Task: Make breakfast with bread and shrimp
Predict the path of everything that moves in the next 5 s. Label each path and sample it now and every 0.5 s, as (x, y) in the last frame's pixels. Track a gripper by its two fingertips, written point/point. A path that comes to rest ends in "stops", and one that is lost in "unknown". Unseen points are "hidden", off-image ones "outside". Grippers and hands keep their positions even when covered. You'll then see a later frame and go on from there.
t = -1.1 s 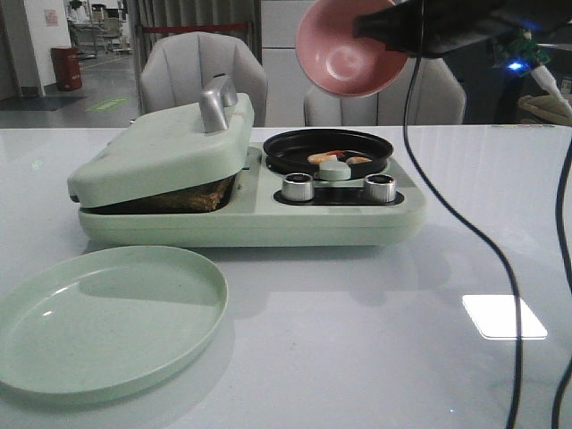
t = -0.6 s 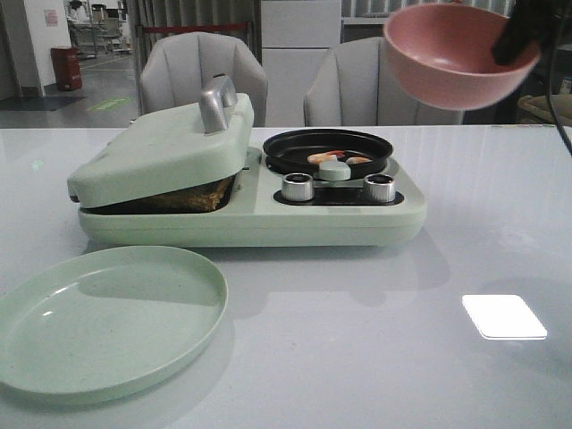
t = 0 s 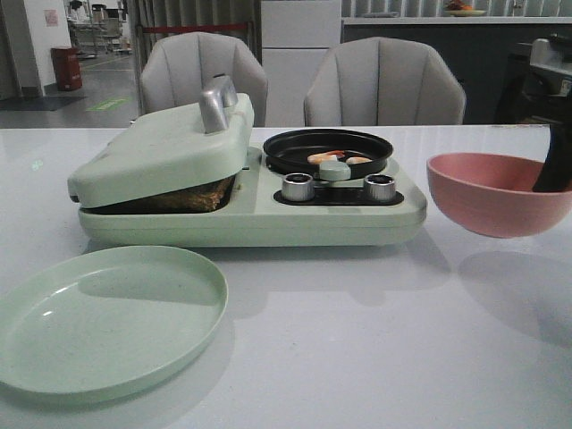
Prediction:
pink bowl: (500, 194) (500, 223) stops
robot's right gripper: (546, 194)/(563, 198) (535, 217)/(564, 223) (558, 117)/outside outside outside outside outside stops

